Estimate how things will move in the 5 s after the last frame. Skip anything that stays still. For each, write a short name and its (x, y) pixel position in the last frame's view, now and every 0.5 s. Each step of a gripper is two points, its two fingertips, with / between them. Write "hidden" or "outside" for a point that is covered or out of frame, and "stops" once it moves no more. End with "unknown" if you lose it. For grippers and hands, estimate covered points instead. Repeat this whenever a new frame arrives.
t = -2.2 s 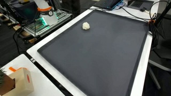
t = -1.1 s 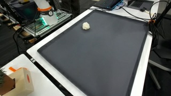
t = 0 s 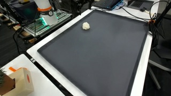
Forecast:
gripper: (80, 15)/(89, 10) (84, 19)/(93, 14) (85, 23)/(93, 17) (80, 26)/(88, 21) (76, 27)/(86, 24) (76, 26)/(86, 25) (76, 25)/(86, 25) (79, 23)/(89, 23) (85, 22)/(92, 23) (91, 22)/(95, 21) (93, 21)/(94, 18)

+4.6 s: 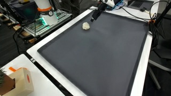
gripper: (92, 22)/(95, 20) (94, 21)/(94, 18) (93, 21)/(92, 17) (92, 21)/(91, 17) (89, 20)/(90, 15) (85, 19)/(88, 13) (84, 18)/(87, 12) (87, 21)/(90, 16) (85, 24)/(89, 19) (84, 25)/(88, 20) (84, 26)/(88, 21)

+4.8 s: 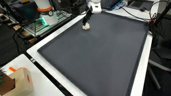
gripper: (84, 25)/(88, 20) (85, 26)/(88, 22) (85, 26)/(87, 24) (86, 26)/(87, 25) (86, 26)/(87, 25) (86, 26)/(87, 25) (86, 27)/(88, 24) (85, 27)/(90, 21) (85, 21)/(90, 15) (82, 17)/(90, 11) (77, 19)/(87, 14)

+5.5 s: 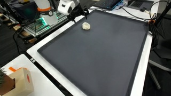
gripper: (75, 22)/(86, 19) (76, 25)/(86, 21) (76, 27)/(85, 24) (76, 28)/(86, 24) (77, 30)/(87, 25) (80, 29)/(89, 24) (85, 26)/(93, 20) (88, 18)/(94, 14) (92, 16)/(96, 14) (93, 17)/(95, 17) (92, 18)/(94, 19)

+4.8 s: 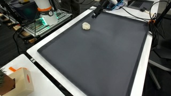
gripper: (93, 18)/(95, 18) (92, 19)/(94, 20) (93, 20)/(94, 20) (94, 21)/(94, 20) (94, 22)/(94, 20) (92, 22)/(93, 18) (90, 22)/(93, 18) (89, 20)/(93, 15) (87, 16)/(92, 12) (86, 12)/(91, 8) (86, 12)/(91, 8)

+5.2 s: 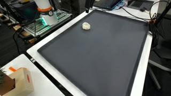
gripper: (87, 13)/(91, 8) (92, 17)/(91, 11) (93, 21)/(88, 15) (91, 23)/(84, 18) (90, 24)/(83, 19) (90, 25)/(83, 21) (89, 25)/(86, 23) (87, 25)/(87, 24) stops

